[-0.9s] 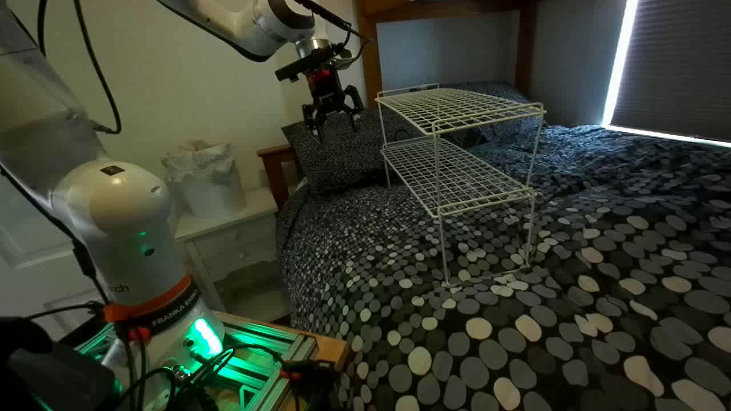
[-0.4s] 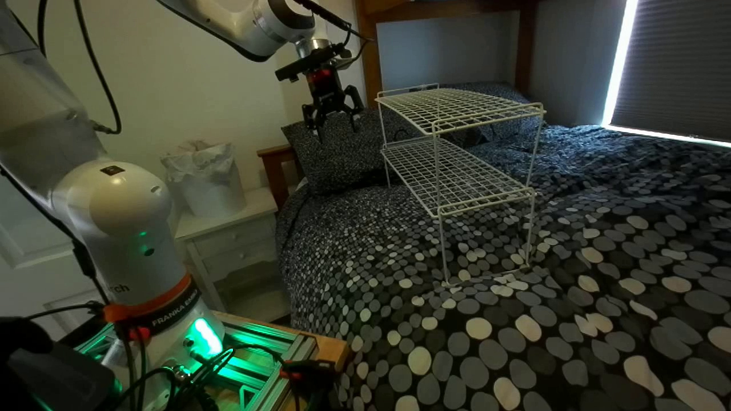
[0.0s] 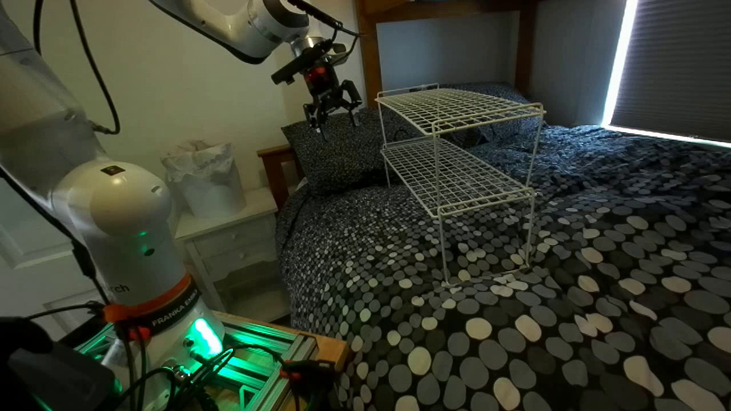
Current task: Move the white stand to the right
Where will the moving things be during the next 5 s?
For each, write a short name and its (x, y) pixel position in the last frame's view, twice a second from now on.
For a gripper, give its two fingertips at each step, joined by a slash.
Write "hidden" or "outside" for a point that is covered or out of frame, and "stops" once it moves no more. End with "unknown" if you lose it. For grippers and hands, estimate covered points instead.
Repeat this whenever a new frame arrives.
white wire stand: (456, 162) (456, 162) (456, 162) (456, 162) (456, 162) (456, 162) (456, 162) (456, 161) (458, 161) (462, 159) (469, 155)
gripper: (357, 126)/(330, 140) (345, 115)/(327, 137) (367, 94)/(357, 125) (388, 81)/(387, 114) (388, 81)/(387, 114) (392, 87)/(391, 119) (406, 91)/(406, 122) (416, 101)/(417, 114) (418, 102)/(418, 105) (423, 97)/(423, 100) (429, 94)/(429, 97)

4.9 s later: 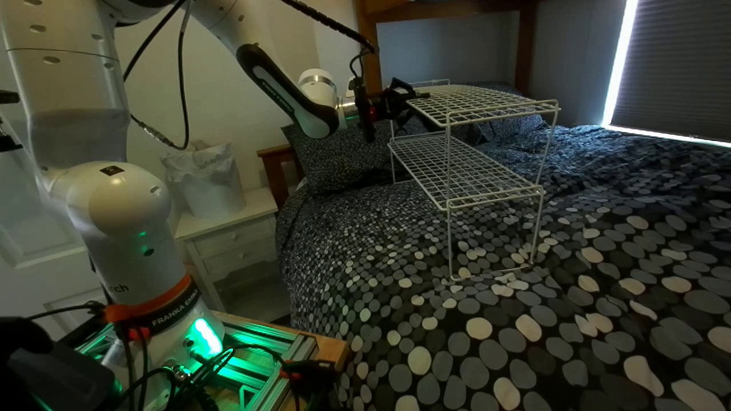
white wire stand: (467, 155) (480, 151) (498, 148) (529, 148) (556, 166) (568, 184) (565, 196) stops
gripper: (428, 94)/(428, 97) (436, 88)/(437, 91) (453, 80)/(453, 83) (472, 72)/(473, 76) (499, 68)/(499, 71) (520, 80)/(521, 84) (520, 72)/(522, 92) (492, 58)/(493, 99) (468, 78)/(459, 114) (423, 66)/(405, 97) (390, 77)/(365, 98)

